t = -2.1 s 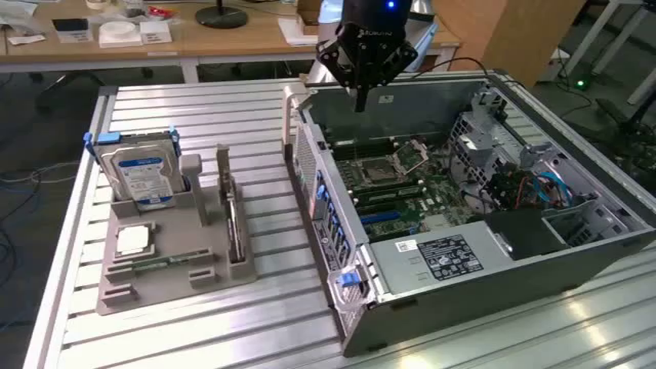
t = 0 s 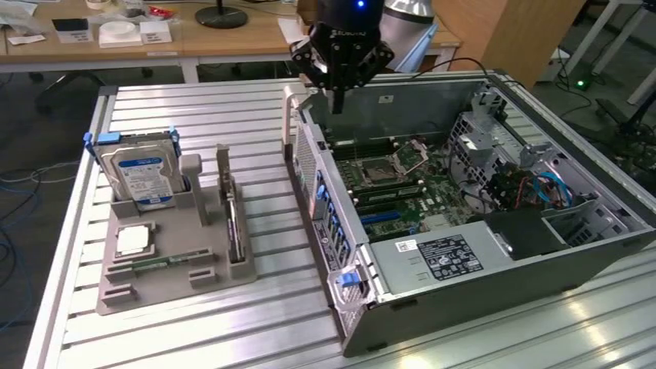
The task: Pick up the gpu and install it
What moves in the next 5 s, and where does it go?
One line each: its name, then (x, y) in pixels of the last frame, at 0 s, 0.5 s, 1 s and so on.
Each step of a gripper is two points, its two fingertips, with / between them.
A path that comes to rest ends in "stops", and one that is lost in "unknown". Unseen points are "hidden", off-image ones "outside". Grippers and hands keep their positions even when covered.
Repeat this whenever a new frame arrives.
gripper: (334, 112)/(333, 112) (326, 112)/(326, 112) (317, 113)/(317, 113) (309, 114)/(308, 114) (300, 115)/(300, 115) (290, 116)/(290, 116) (283, 116)/(283, 116) (274, 117)/(274, 117) (264, 118)/(263, 118) (254, 119)/(254, 119) (244, 120)/(244, 120)

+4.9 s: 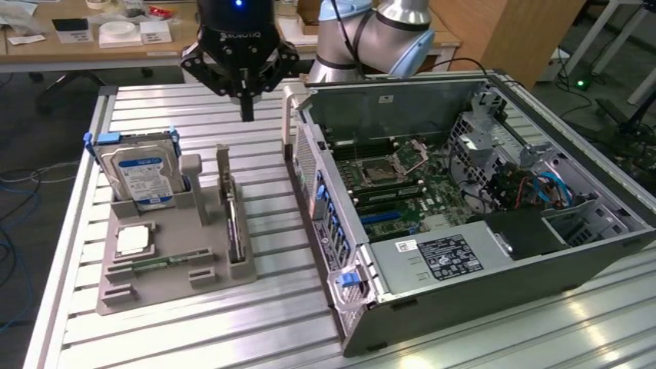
gripper: (247, 119)/(246, 119) (236, 120)/(236, 121) (227, 122)/(227, 122) (220, 125)/(220, 125) (211, 128)/(210, 128) (206, 129)/(206, 129) (206, 129)/(206, 129) (206, 129)/(206, 129) (210, 129)/(202, 130) (219, 127)/(193, 130) (224, 126)/(187, 131)

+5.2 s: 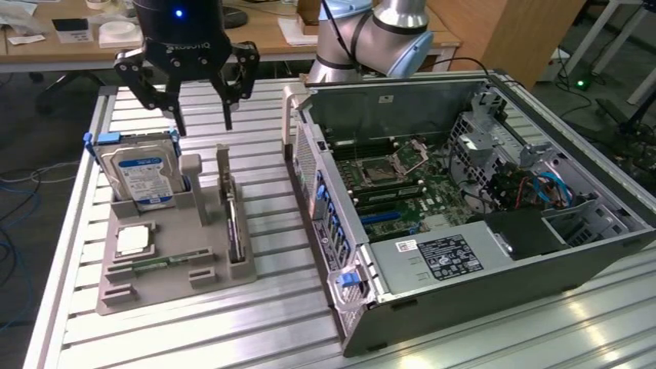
gripper: (226, 127)/(185, 132) (227, 134)/(186, 139) (229, 146)/(190, 150) (230, 153)/(191, 158) (231, 160)/(192, 165) (232, 166)/(194, 171) (233, 173)/(195, 178) (234, 180)/(196, 185) (237, 183)/(194, 189) (238, 188)/(196, 194) (238, 192)/(197, 198)

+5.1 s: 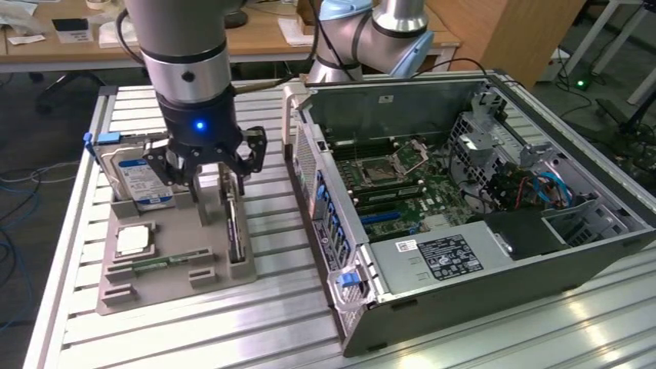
gripper: (239, 193)/(198, 199) (244, 196)/(203, 202) (246, 200)/(207, 206) (248, 204)/(208, 210) (248, 208)/(209, 214) (248, 211)/(210, 218) (249, 215)/(211, 221) (249, 219)/(212, 225) (249, 222)/(212, 228) stops

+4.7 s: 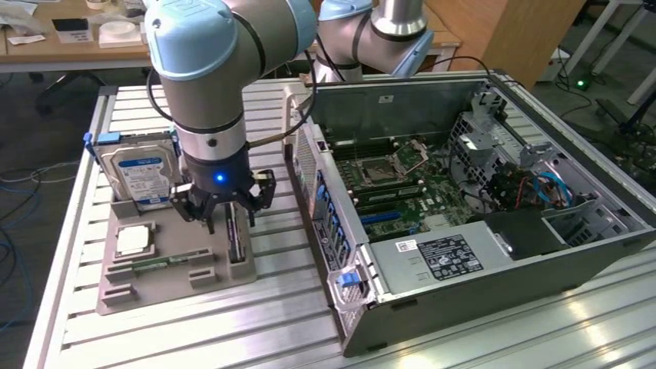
gripper: (250, 224)/(213, 230) (249, 225)/(214, 231) (244, 227)/(220, 231) (244, 228)/(220, 232) (241, 229)/(223, 232) (240, 229)/(226, 232) (240, 230)/(229, 232) (241, 230)/(229, 232) (241, 230)/(229, 232) (241, 227)/(229, 229) (240, 220)/(227, 222)

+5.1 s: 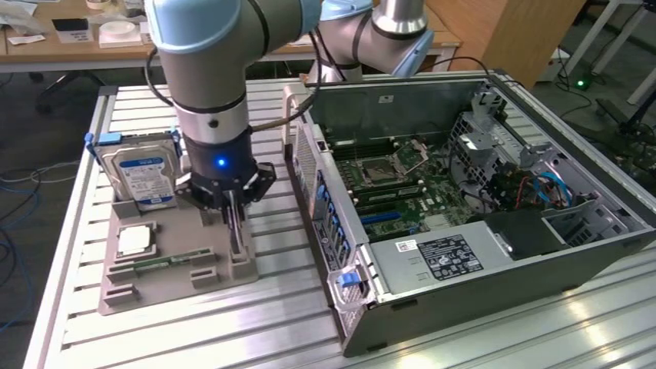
graphics card: (231, 204) (228, 196) (226, 188) (224, 180) (221, 172) (219, 161) (217, 148) (215, 135) (213, 123) (213, 115) (214, 110)
gripper: (239, 219)/(227, 221) (238, 209)/(226, 211) (236, 203)/(223, 205) (231, 201)/(218, 203) (230, 192)/(216, 193) (228, 181)/(214, 182) (227, 169)/(212, 170) (225, 156)/(210, 157) (223, 142)/(207, 144) (221, 128)/(204, 129) (220, 123)/(204, 124)

